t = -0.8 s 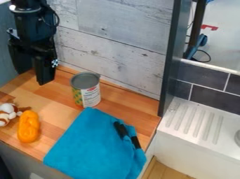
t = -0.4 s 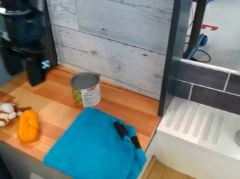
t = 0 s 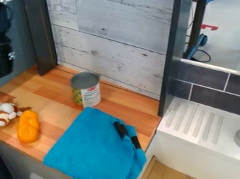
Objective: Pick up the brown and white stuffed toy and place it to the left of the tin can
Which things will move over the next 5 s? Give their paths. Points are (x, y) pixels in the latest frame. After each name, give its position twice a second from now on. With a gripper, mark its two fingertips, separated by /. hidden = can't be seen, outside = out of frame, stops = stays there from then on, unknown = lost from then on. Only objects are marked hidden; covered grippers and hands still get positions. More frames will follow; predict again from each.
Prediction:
brown and white stuffed toy: (9, 113) (9, 113) (9, 113) (8, 113) (5, 112) (20, 97) (34, 82) (47, 71) (54, 78) (58, 81) (58, 81)
black robot gripper: (0, 67)/(4, 76) (0, 86)/(5, 94) (0, 104)/(6, 111) (0, 108)/(10, 115) (0, 111)/(7, 117) (14, 95)/(23, 101) (27, 79)/(39, 85) (40, 68)/(53, 74) (46, 76)/(60, 82) (49, 78)/(65, 84) (39, 63)/(56, 69)

